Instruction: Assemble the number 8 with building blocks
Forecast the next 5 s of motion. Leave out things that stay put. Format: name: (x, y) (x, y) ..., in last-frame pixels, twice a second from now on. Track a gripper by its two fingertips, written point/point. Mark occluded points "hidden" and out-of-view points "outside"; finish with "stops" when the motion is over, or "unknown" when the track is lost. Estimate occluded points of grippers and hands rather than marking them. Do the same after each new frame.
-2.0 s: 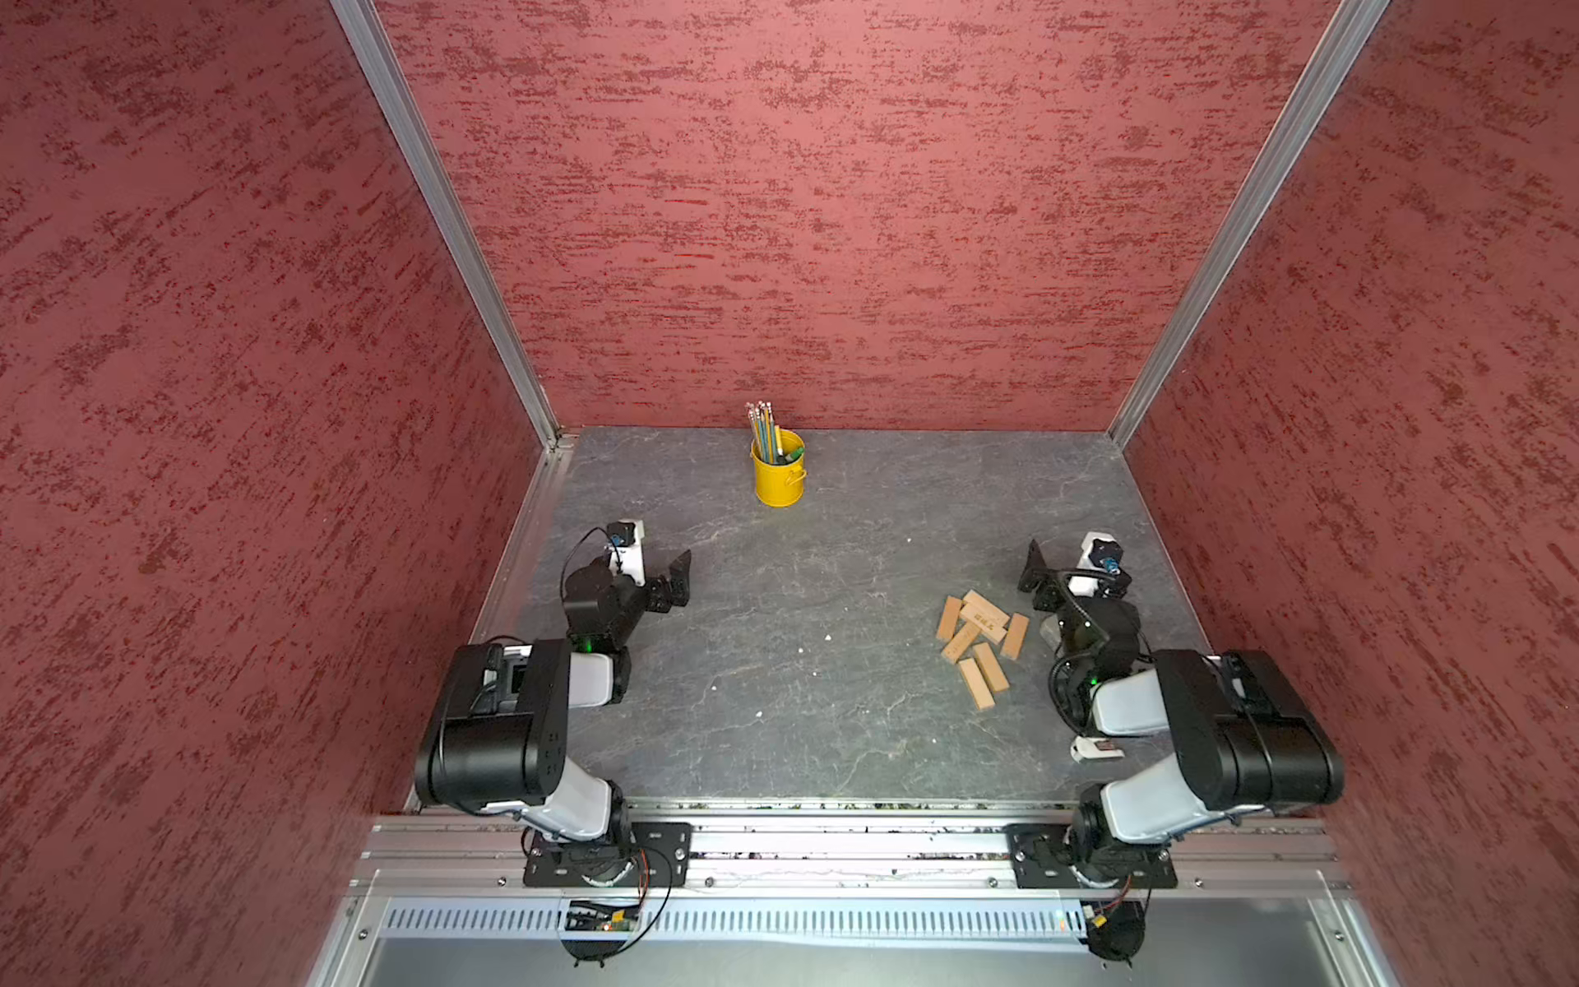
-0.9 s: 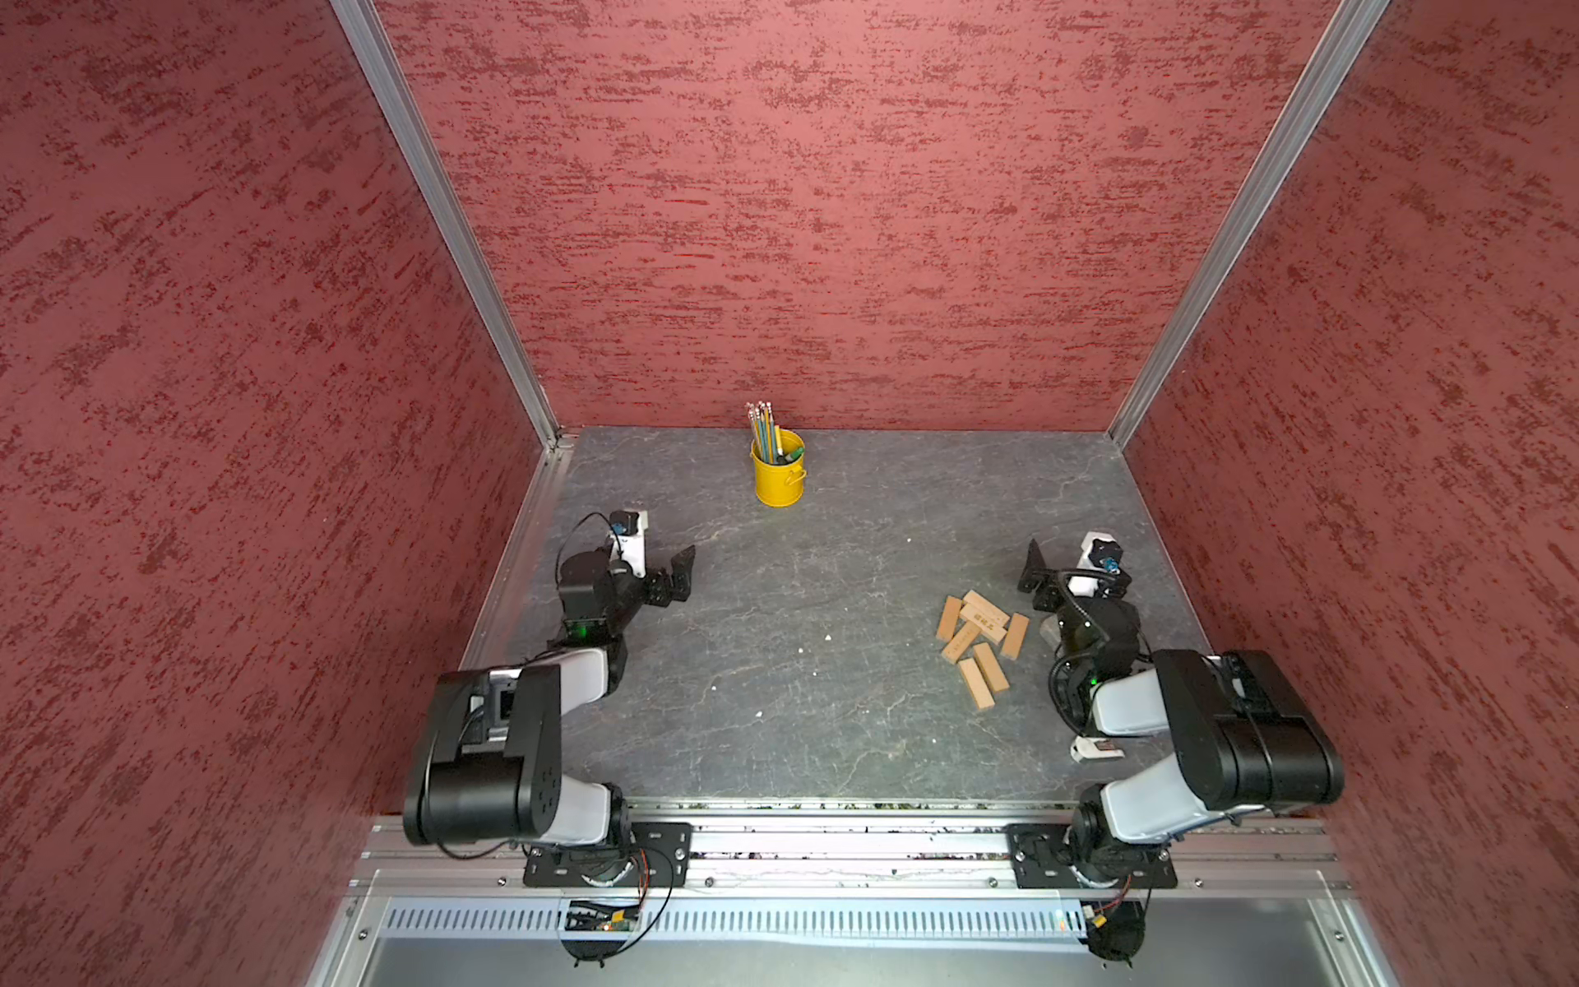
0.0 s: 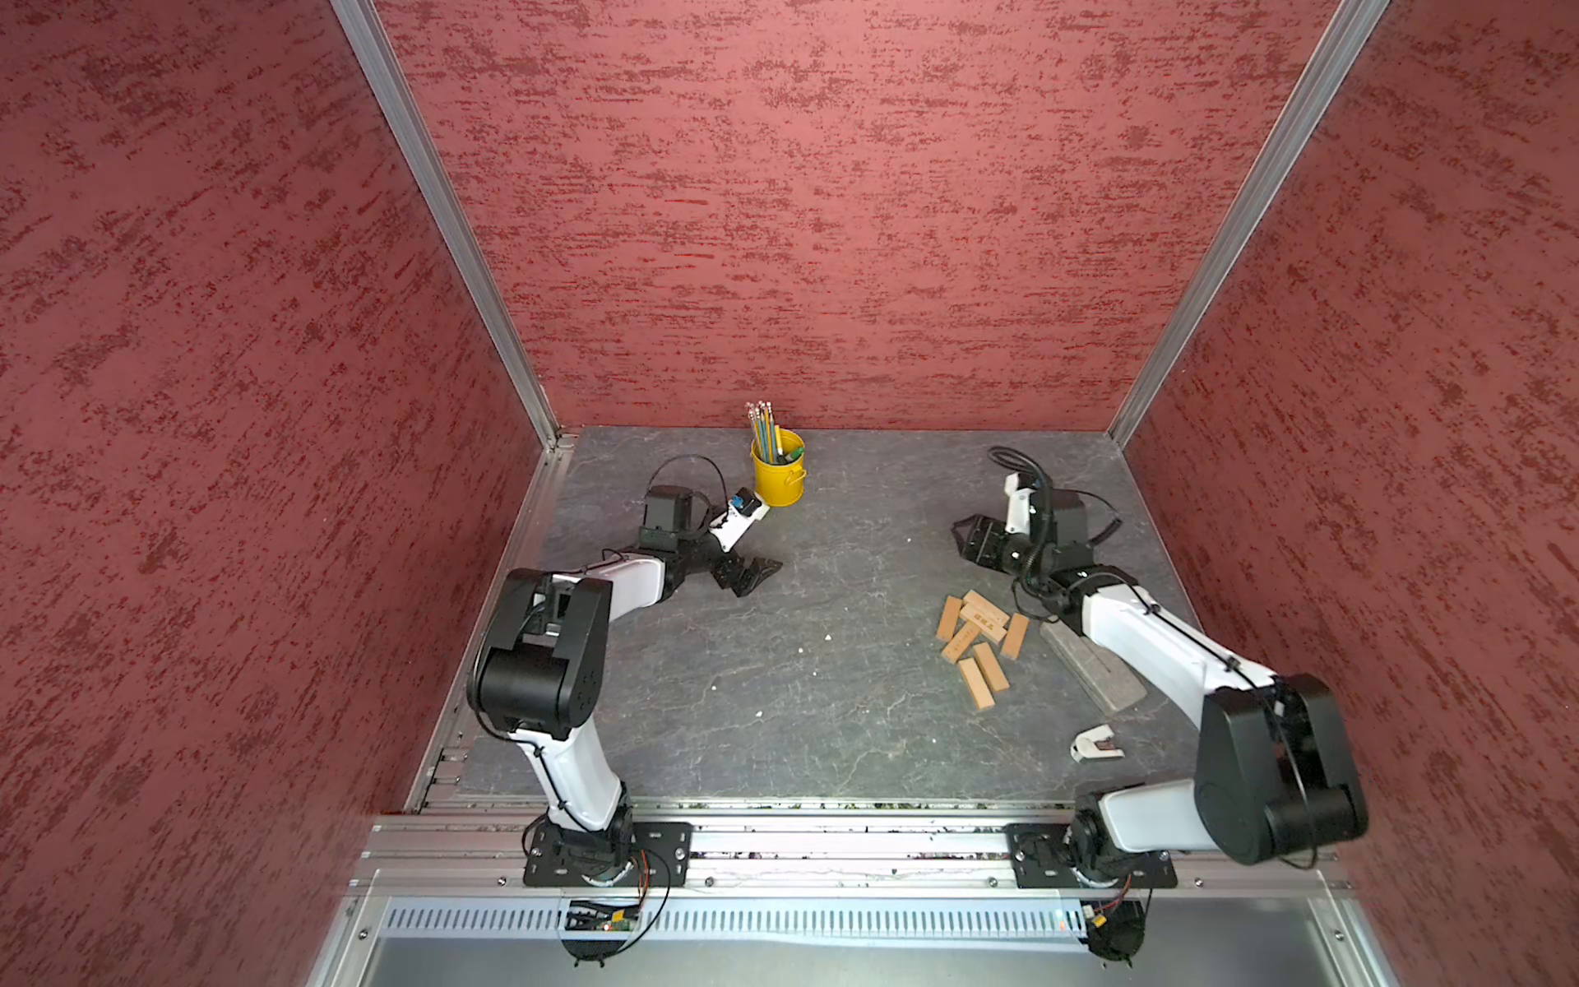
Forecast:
brown wooden block: (947, 619) (947, 619) (947, 619) (947, 620) (947, 622) (943, 613) (896, 598) (873, 592) stops
right gripper: (952, 531)/(962, 518) (933, 568)/(955, 555) (930, 585)/(960, 587) (929, 609)/(962, 618) (935, 616)/(962, 624) (933, 610)/(955, 615) (884, 600)/(909, 603) (864, 595)/(886, 597) (912, 603)/(932, 595) (961, 611)/(979, 592) (976, 623)/(993, 602)

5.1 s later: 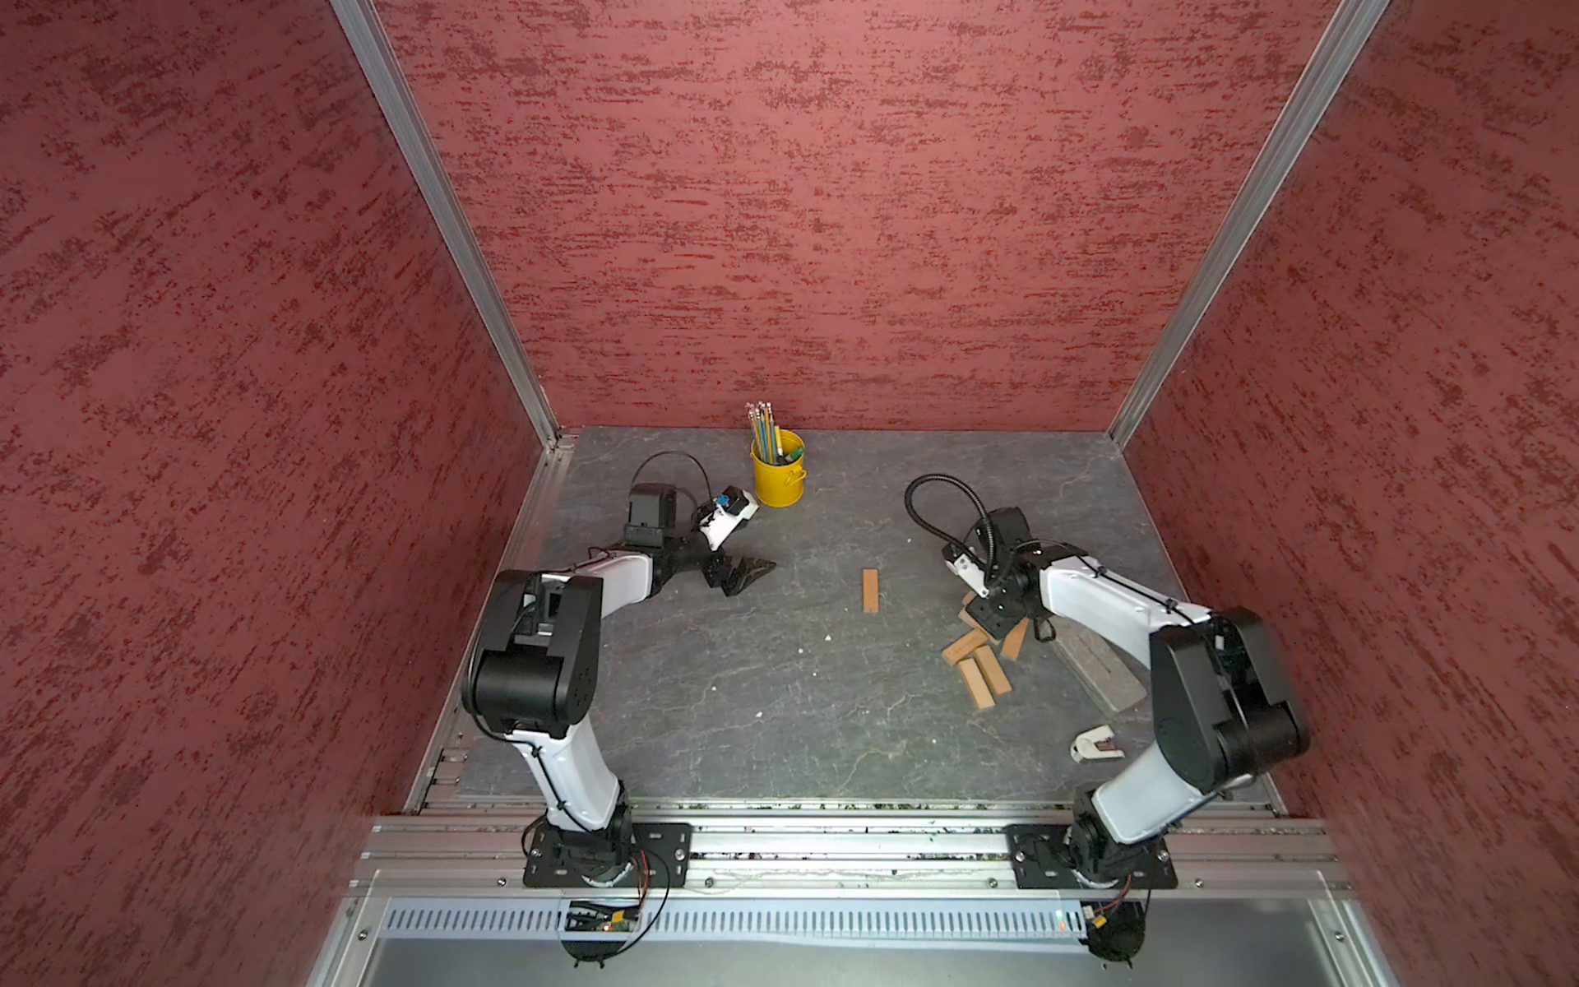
light wooden block: (987, 609) (987, 609) (986, 613) (984, 620) (983, 608) (984, 605) hidden hidden hidden hidden (903, 575)
tan wooden block: (965, 646) (965, 646) (957, 652) (938, 666) stops
right gripper: (979, 627)/(997, 605) (984, 619)/(999, 602) (983, 623)/(997, 607) (980, 630)/(993, 616) (983, 620)/(995, 605) (976, 614)/(987, 598) (946, 601)/(954, 584) (933, 589)/(937, 572) (921, 587)/(923, 569) (914, 585)/(914, 566) (910, 587)/(910, 568)

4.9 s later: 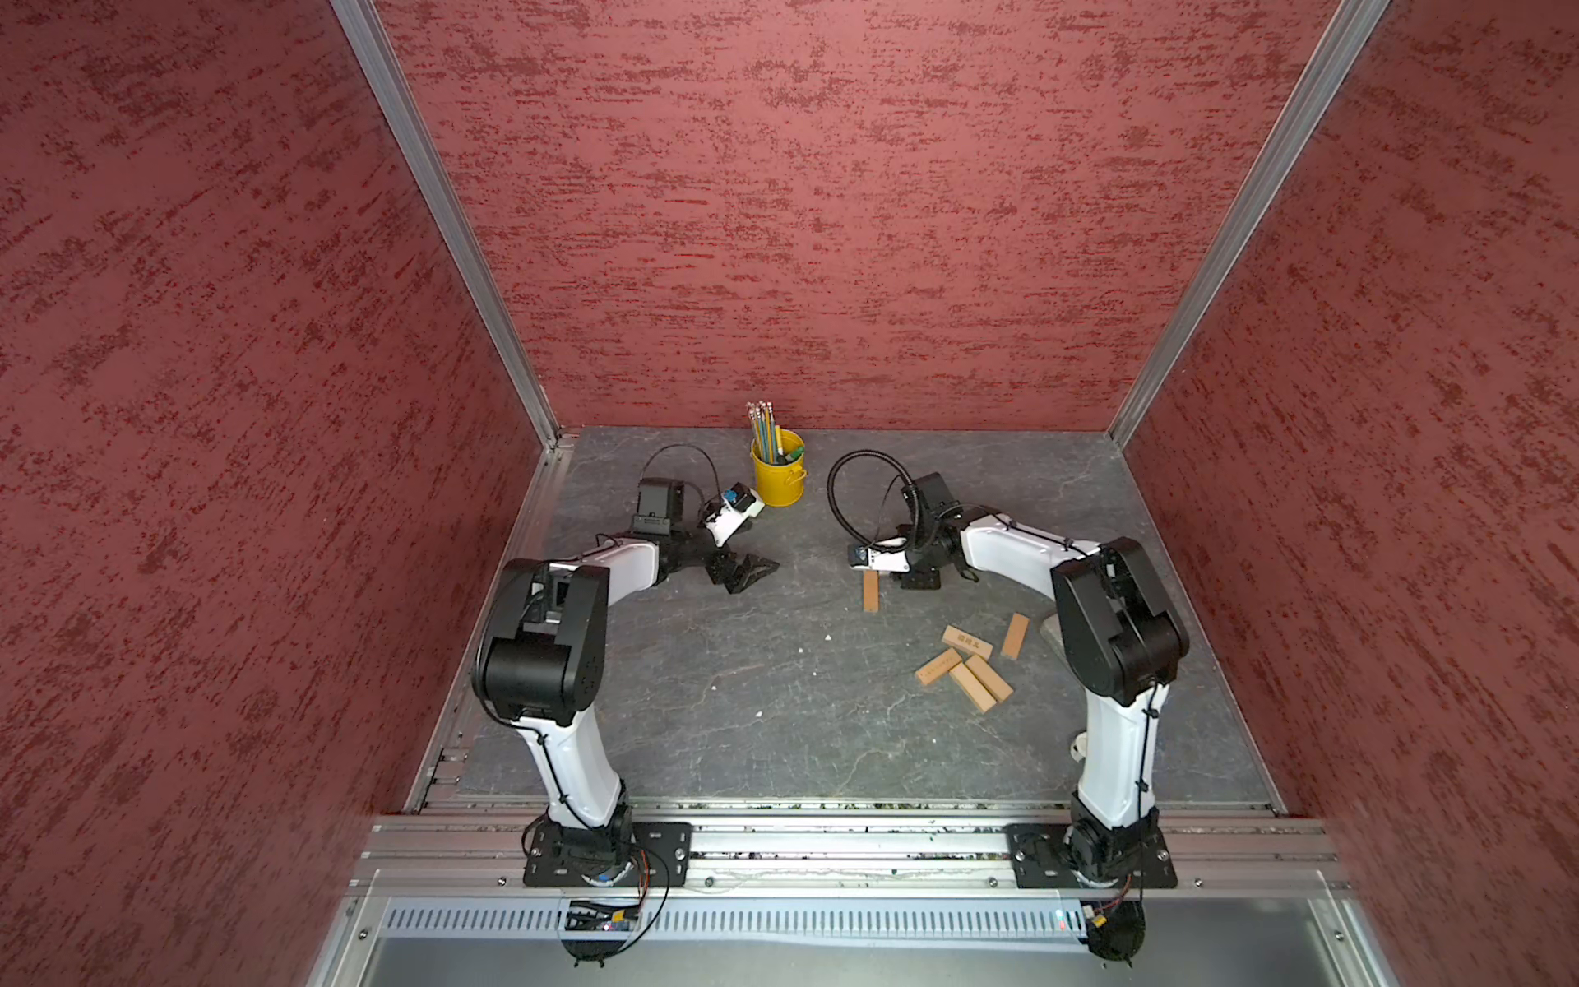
right gripper: (910, 587)/(910, 568) (909, 587)/(909, 568) (905, 590)/(905, 560) (901, 570)/(910, 545) (891, 506)/(918, 496) (948, 561)/(973, 561) (986, 601)/(1012, 607) (997, 617)/(1027, 626) (1002, 624)/(1032, 632) (1003, 626)/(1030, 633) (985, 610)/(1008, 611)

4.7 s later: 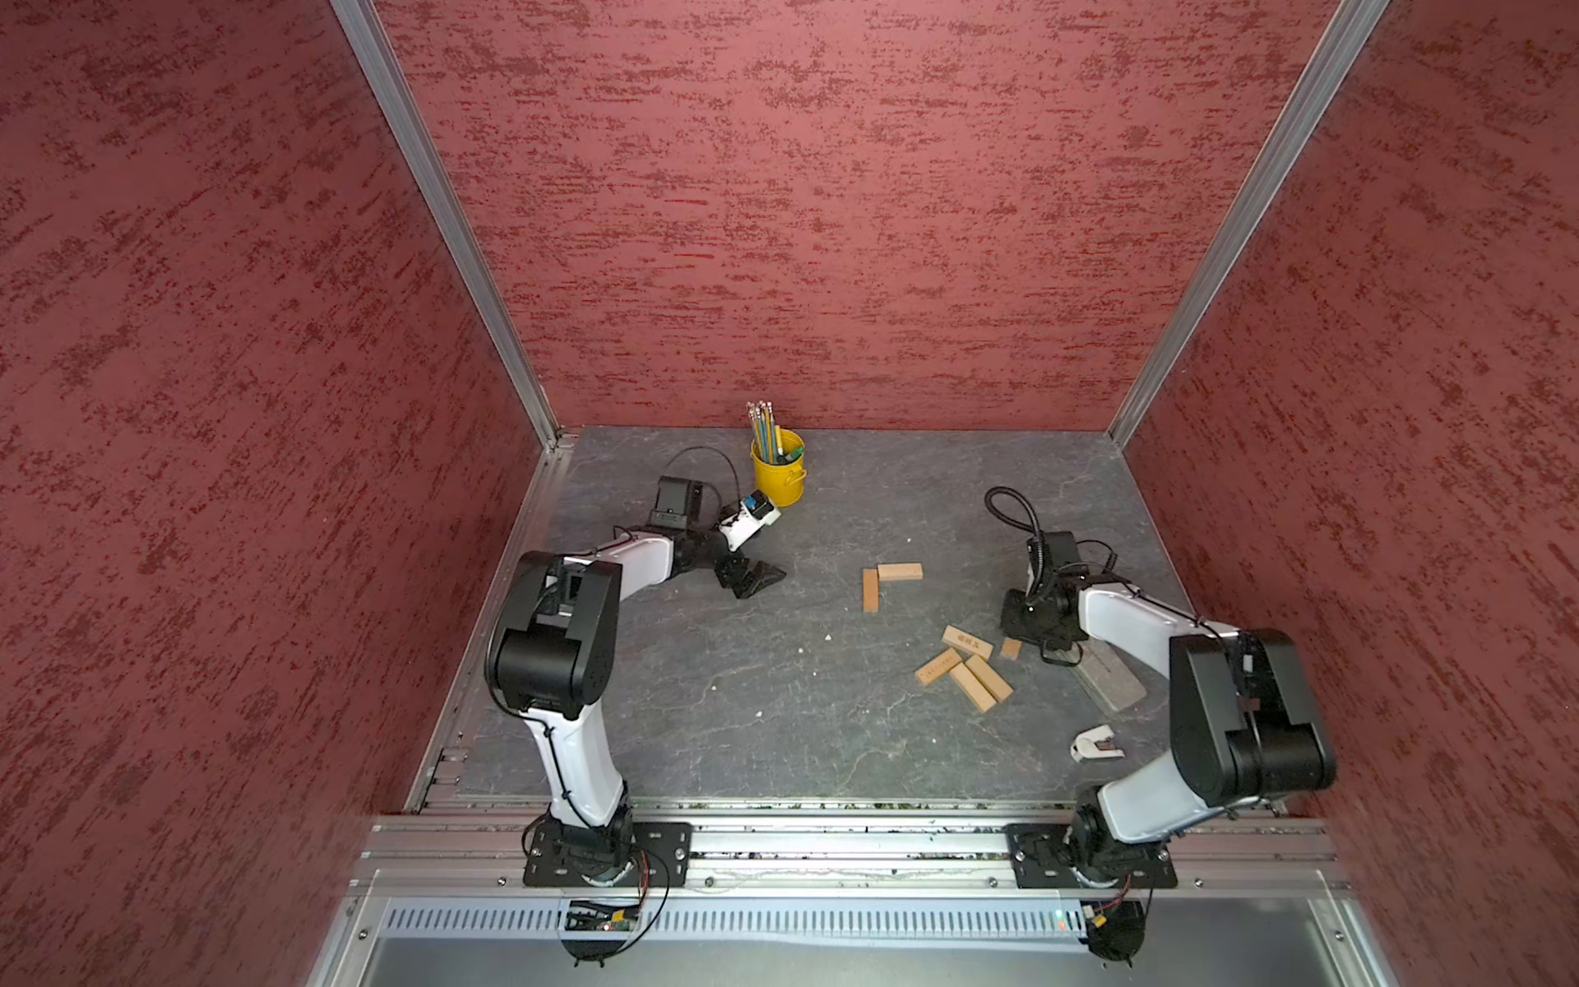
brown wooden block: (1014, 637) hidden hidden hidden hidden (908, 617) stops
right gripper: (1004, 627)/(1029, 634) (969, 595)/(990, 592) (949, 603)/(961, 590) (932, 624)/(935, 606) (914, 633)/(914, 612) stops

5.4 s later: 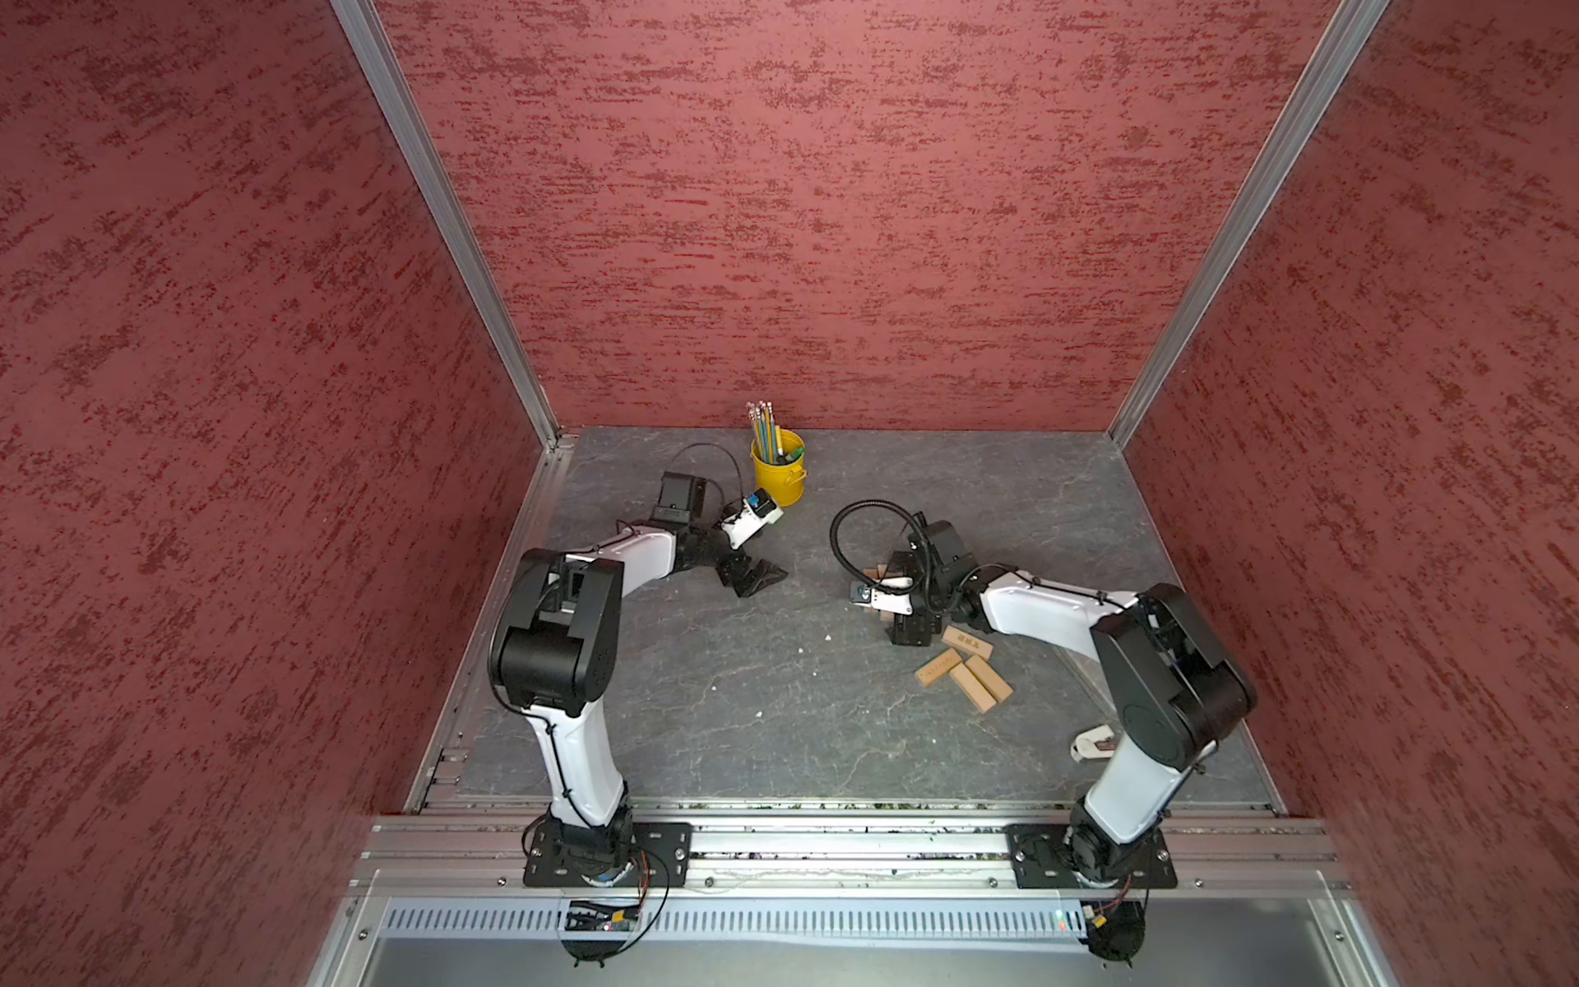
light wooden block: (970, 642) (970, 642) (970, 642) (970, 642) (969, 643) (968, 648) (968, 647) (962, 634) hidden (881, 655) (873, 651)
right gripper: (903, 639)/(903, 605) (938, 649)/(947, 621) (979, 649)/(999, 627) (964, 662)/(983, 638) (962, 662)/(979, 642) (963, 660)/(978, 643) (964, 659)/(979, 643) (944, 633)/(961, 621) (888, 612)/(910, 609) (869, 655)/(894, 658) (860, 651)/(885, 653)

